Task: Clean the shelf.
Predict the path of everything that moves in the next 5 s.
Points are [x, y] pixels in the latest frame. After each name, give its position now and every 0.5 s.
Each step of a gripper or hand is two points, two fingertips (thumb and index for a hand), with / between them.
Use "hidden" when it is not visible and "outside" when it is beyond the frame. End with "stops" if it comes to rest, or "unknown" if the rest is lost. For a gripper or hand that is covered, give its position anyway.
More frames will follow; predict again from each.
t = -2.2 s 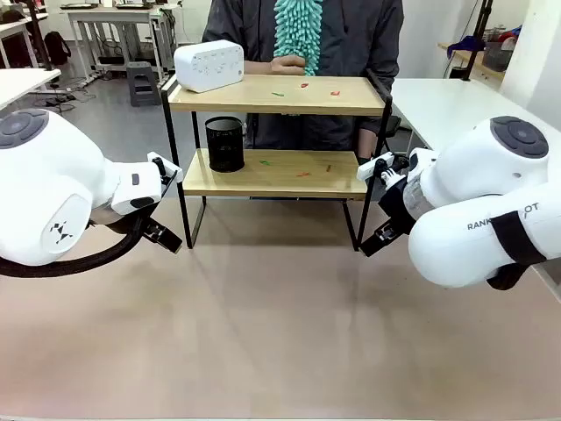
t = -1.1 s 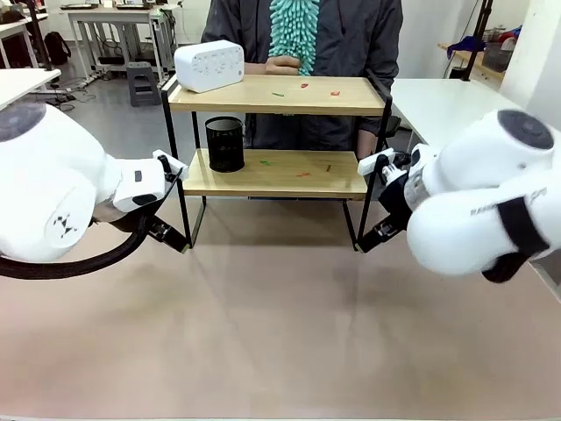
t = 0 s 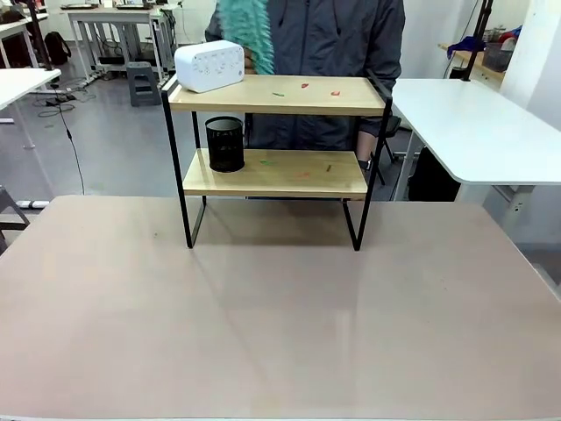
turquoise microfiber duster: [243, 18] [143, 57] [141, 83] [139, 88] [137, 89] [136, 90] [134, 91] [135, 97] [113, 116] [75, 144] [37, 171]
hand on the left: [245, 47]/[253, 54] outside [170, 57]/[167, 67] [170, 58]/[166, 67] [169, 59]/[165, 68] [168, 60]/[164, 69] [167, 61]/[162, 70] [178, 115]/[170, 125] [193, 133]/[181, 142] [210, 127]/[196, 135] [226, 121]/[211, 128]
robot's left gripper: outside outside outside [85, 94]/[78, 135] [118, 84]/[113, 127] [124, 88]/[122, 115] [127, 93]/[126, 112] [133, 106]/[133, 112] [68, 106]/[69, 112] outside outside

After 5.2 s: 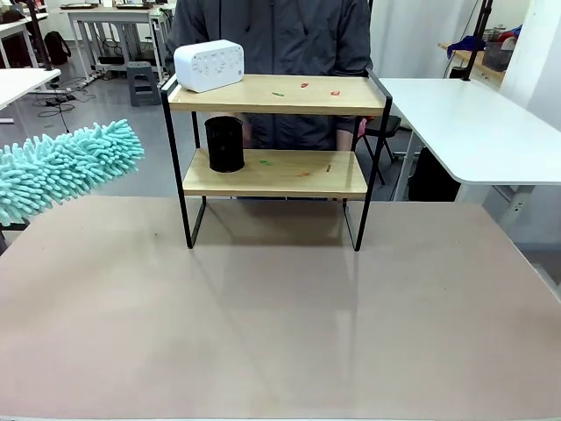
turquoise microfiber duster: [22, 182] [22, 182] [20, 180] [7, 98] [55, 57] [118, 31] [155, 39] [191, 48] [219, 59] [235, 76] [239, 77]
white rounded box: [209, 66] [207, 66] [232, 15] [248, 10] [253, 12] [255, 11] [269, 8] [282, 6] [292, 5] [296, 5] [298, 6]
dark green paper clip: [278, 94] [278, 94] [278, 94] [278, 94] [278, 94] [278, 94] [278, 94] [278, 94] [278, 94] [278, 94] [286, 143]
red paper clip: [304, 85] [304, 85] [304, 85] [304, 85] [304, 85] [304, 85] [304, 85] [304, 85] [304, 85] [304, 85] [306, 138]
red paper clip: [335, 93] [335, 93] [335, 93] [335, 93] [335, 93] [335, 93] [335, 93] [335, 93] [335, 93] [335, 93] [337, 153]
hand on the left: [233, 119]/[216, 125] [218, 56]/[188, 57] [218, 10]/[231, 12] [232, 12]/[244, 8] [238, 14]/[248, 8] [241, 13]/[252, 7] [255, 9]/[266, 4] [269, 4]/[280, 2] [280, 2]/[290, 0] [284, 1]/[295, 0] [287, 2]/[298, 0]
robot's left gripper: outside outside outside outside outside [91, 53]/[85, 57] [64, 35]/[58, 39] [151, 62]/[146, 65] [198, 84]/[193, 86] [214, 100]/[208, 102] [239, 103]/[233, 104]

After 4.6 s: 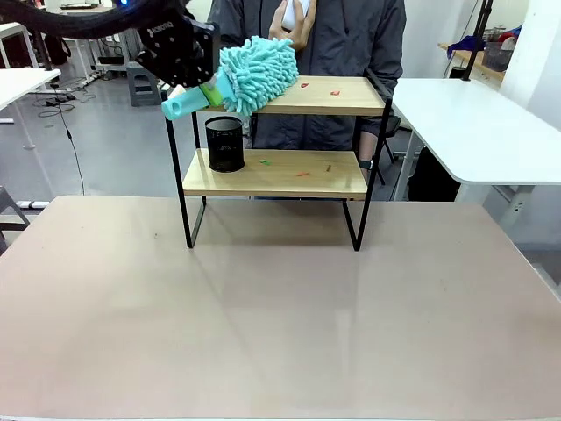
turquoise microfiber duster: [238, 80] [239, 76] [240, 73] [237, 63] [181, 31] [34, 47] [48, 184] [48, 183] [46, 179] [46, 181] [38, 205]
white rounded box: [296, 5] [299, 6] [301, 7] [303, 7] hidden [299, 8] [268, 25] [207, 63] [203, 67] stops
black mesh pen cup: [225, 144] [225, 144] [225, 144] [225, 144] [225, 144] [225, 144] [225, 144] [225, 144] [229, 135] [244, 93] [268, 16]
dark green paper clip: [278, 94] [288, 156] [297, 217] [305, 267] stops
red paper clip: [304, 85] [306, 151] [308, 218] [309, 271] stops
red paper clip: [335, 93] [338, 168] [340, 243] [344, 304] [351, 311] stops
hand on the left: [285, 1]/[296, 0] [288, 2]/[299, 0] [291, 3]/[301, 1] [293, 3]/[303, 1] outside [286, 3]/[299, 3] [254, 9]/[266, 17] [224, 70]/[202, 71] [238, 117]/[218, 122] [239, 79]/[226, 88] [255, 0]/[263, 5]
robot's left gripper: [218, 103]/[212, 105] [243, 102]/[237, 104] [232, 106]/[228, 106] [147, 71]/[148, 74] [104, 26]/[105, 30] outside [8, 228]/[5, 229] outside outside outside outside

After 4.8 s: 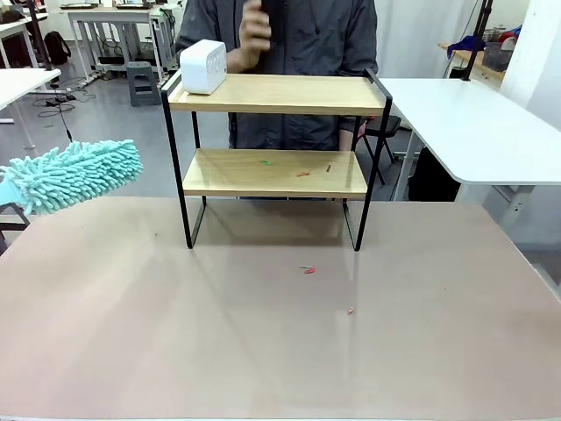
turquoise microfiber duster: [46, 183] [26, 237] [83, 241] [146, 217] [171, 200] [192, 186] [214, 172] [233, 167] [250, 169] [262, 174] [266, 187]
black mesh pen cup: [269, 18] [267, 13] [269, 11] [276, 10] [288, 9] [302, 10] [316, 10] [323, 11] stops
orange-red paper clip: [303, 175] [303, 175] [303, 175] [303, 175] [303, 175] [303, 175] [303, 175] [303, 175] [303, 175] [310, 190] [325, 228]
dark red paper clip: [329, 168] [329, 168] [329, 168] [329, 168] [329, 168] [329, 168] [329, 168] [329, 168] [329, 168] [332, 178] [340, 204]
hand on the left: [256, 0]/[261, 3] [255, 0]/[266, 7] [255, 0]/[264, 4] [262, 0]/[273, 4] [274, 0]/[289, 7] [288, 0]/[305, 8] [301, 0]/[321, 8] [308, 0]/[329, 6] [310, 0]/[330, 2] stops
robot's left gripper: outside outside outside [132, 245]/[127, 247] [117, 250]/[112, 251] [173, 230]/[168, 232] [216, 205]/[210, 206] [222, 191]/[217, 193] [237, 196]/[231, 197] [264, 204]/[259, 205] [271, 211]/[266, 211]

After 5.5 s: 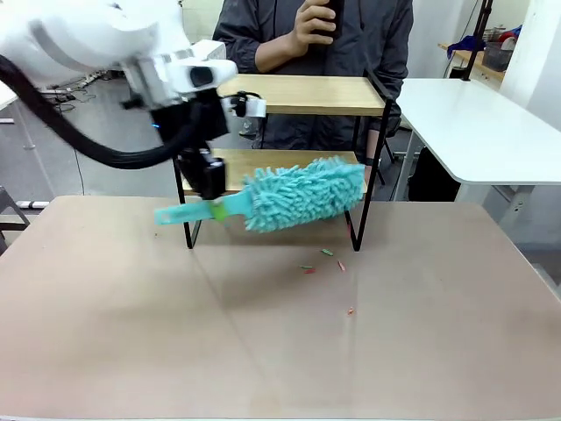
turquoise microfiber duster: [270, 199] [219, 196] [107, 136] [24, 115] [5, 145] [11, 156] [4, 152] [20, 149] [70, 149] [119, 149] [163, 160]
black mesh pen cup: [326, 14] [325, 16] [325, 17] [322, 22] [294, 66] [251, 129] [228, 141] [215, 147] hidden hidden hidden
dark red paper clip: [348, 230] [338, 284] stops
hand on the left: [310, 0]/[330, 1] [309, 0]/[328, 3] [309, 1]/[327, 4] [306, 5]/[324, 8] [280, 50]/[293, 54] [242, 112]/[250, 119] [234, 114]/[248, 125] [229, 116]/[247, 128] outside outside outside
robot's left gripper: [225, 220]/[222, 219] [154, 222]/[153, 220] [37, 216]/[43, 212] outside outside outside outside outside outside outside [22, 235]/[31, 241]
robot's right gripper: outside outside outside outside outside outside outside outside [498, 62]/outside [489, 92]/[513, 33] [439, 87]/[458, 30]

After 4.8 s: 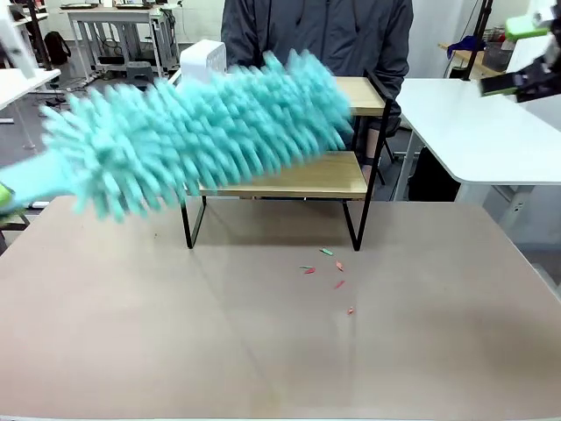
turquoise microfiber duster: [149, 149] [183, 175] [217, 202] [234, 189] [238, 185] [241, 187] [247, 188] [275, 177] [368, 130] [522, 60] [548, 168]
hand on the left: outside outside [247, 162]/[241, 177] outside outside outside outside outside outside [255, 186]/[247, 199] [255, 186]/[247, 199]
hand on the right: [359, 185]/[362, 197] outside outside outside outside outside outside outside outside [363, 186]/[366, 199] [373, 189]/[376, 200]
robot's left gripper: outside/[1, 207] [62, 253]/[70, 259] [75, 232]/[82, 239] [107, 203]/[113, 211] [111, 207]/[117, 215] [112, 211]/[117, 218] [116, 209]/[121, 218] [97, 124]/[123, 176] [2, 55]/[30, 117] [31, 65]/[55, 123] [12, 62]/[37, 120]
robot's right gripper: [478, 89]/[501, 30] [372, 112]/[386, 57] [358, 184]/[376, 130] [369, 190]/[388, 137] [369, 184]/[374, 171] [374, 180]/[374, 179] [373, 183]/[377, 173] [378, 180]/[382, 170] [468, 122]/[474, 111] outside [559, 179]/[559, 170]

